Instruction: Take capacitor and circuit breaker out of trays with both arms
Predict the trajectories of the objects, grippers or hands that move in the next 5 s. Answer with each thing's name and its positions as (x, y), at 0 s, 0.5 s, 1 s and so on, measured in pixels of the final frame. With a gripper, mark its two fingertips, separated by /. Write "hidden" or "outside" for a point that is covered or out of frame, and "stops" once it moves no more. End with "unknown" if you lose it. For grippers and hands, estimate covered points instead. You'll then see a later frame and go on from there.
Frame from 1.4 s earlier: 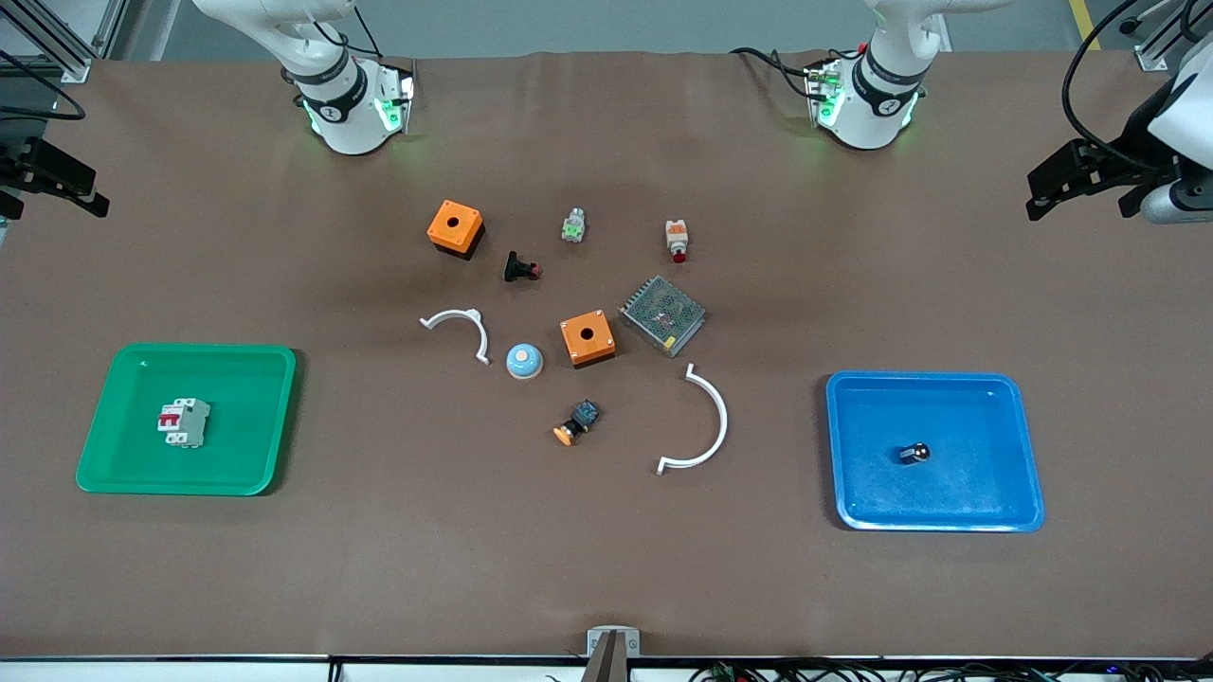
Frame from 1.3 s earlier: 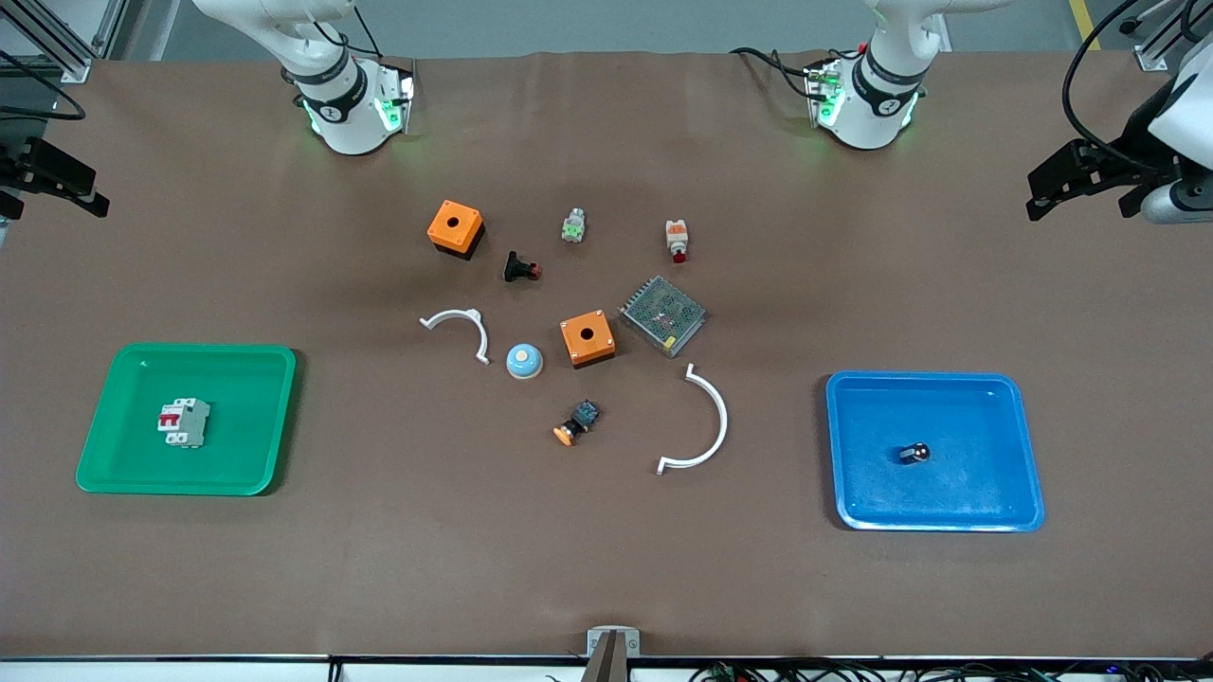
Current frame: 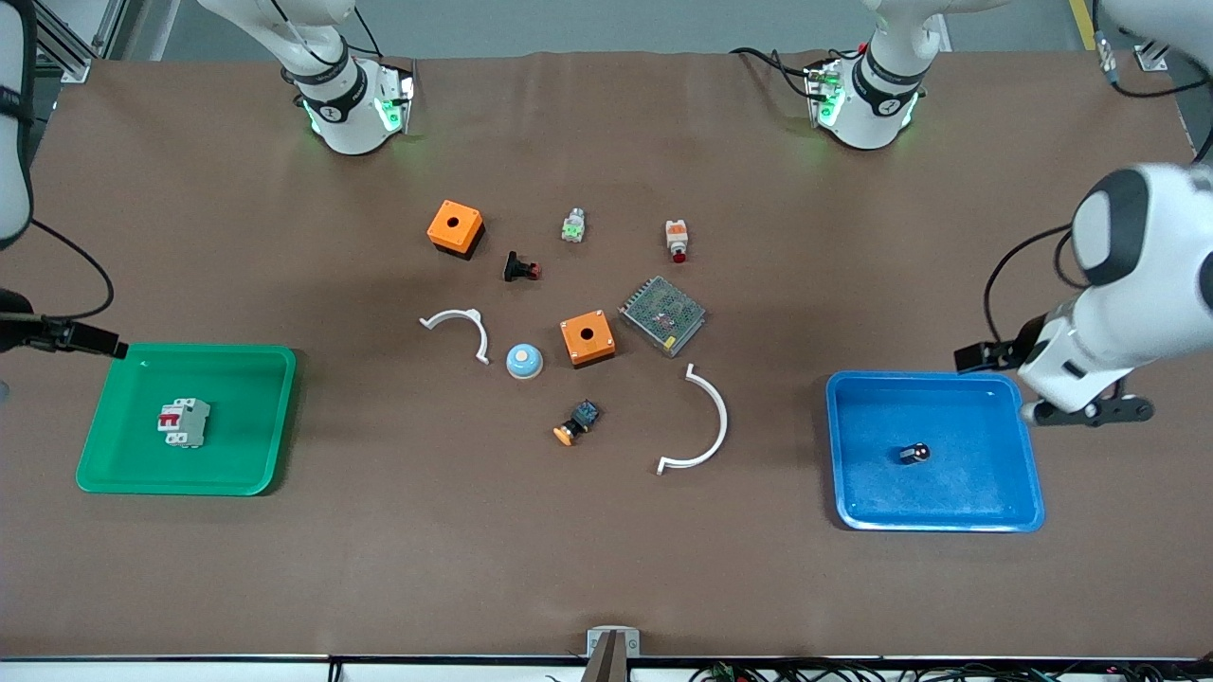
white and red circuit breaker: (184, 422) (184, 422) (184, 422) (184, 422) (185, 422) (181, 413) (252, 401) (358, 397) (425, 403) (443, 409) (453, 413)
small black capacitor: (914, 453) (914, 453) (914, 453) (914, 453) (914, 453) (864, 429) (755, 396) (664, 380) (648, 385) (662, 387) (669, 388)
robot's left gripper: (961, 367)/(1025, 364) (921, 429)/(975, 426) (898, 450)/(942, 448) (899, 456)/(935, 454) (904, 458)/(923, 457) (885, 448)/(905, 449) (750, 403)/(770, 400) (669, 381)/(687, 376) (658, 393)/(677, 387) (657, 413)/(706, 395) (762, 406)/(824, 393)
robot's right gripper: (58, 346)/(122, 352) (98, 396)/(154, 400) (139, 413)/(191, 417) (158, 421)/(208, 422) (179, 425)/(200, 424) (169, 419)/(191, 416) (227, 401)/(250, 400) (354, 398)/(376, 399) (419, 401)/(440, 404) (440, 411)/(460, 412) (428, 416)/(466, 420)

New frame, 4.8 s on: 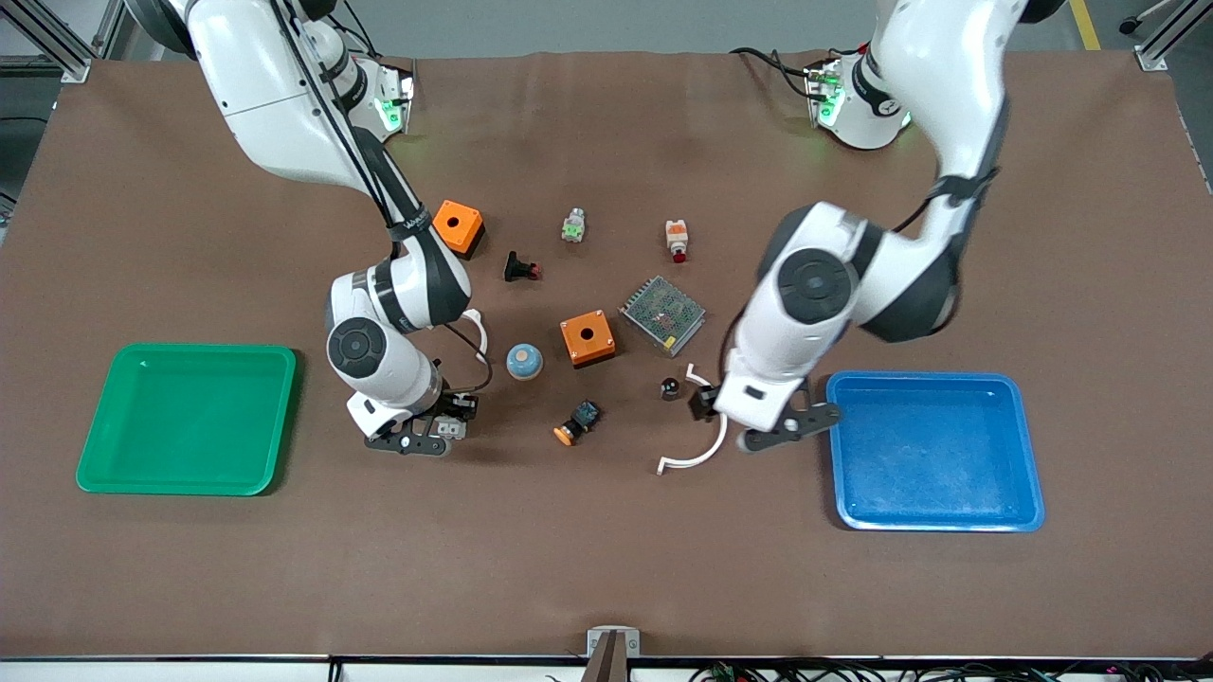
robot's left gripper: (705, 415)/(761, 397) (830, 397)/(897, 388) (924, 336)/(998, 321) (998, 277)/(1083, 274) (1029, 232)/(1118, 233) (1028, 225)/(1117, 226) (1019, 228)/(1105, 229) (1013, 228)/(1096, 226) stops
robot's right gripper: (441, 414)/(464, 416) (408, 421)/(458, 426) (308, 404)/(366, 402) (156, 334)/(220, 333) (81, 281)/(152, 283) (56, 276)/(131, 278) (54, 253)/(129, 256) (19, 199)/(98, 202) (32, 206)/(110, 207) (31, 205)/(109, 205) (27, 197)/(106, 196)

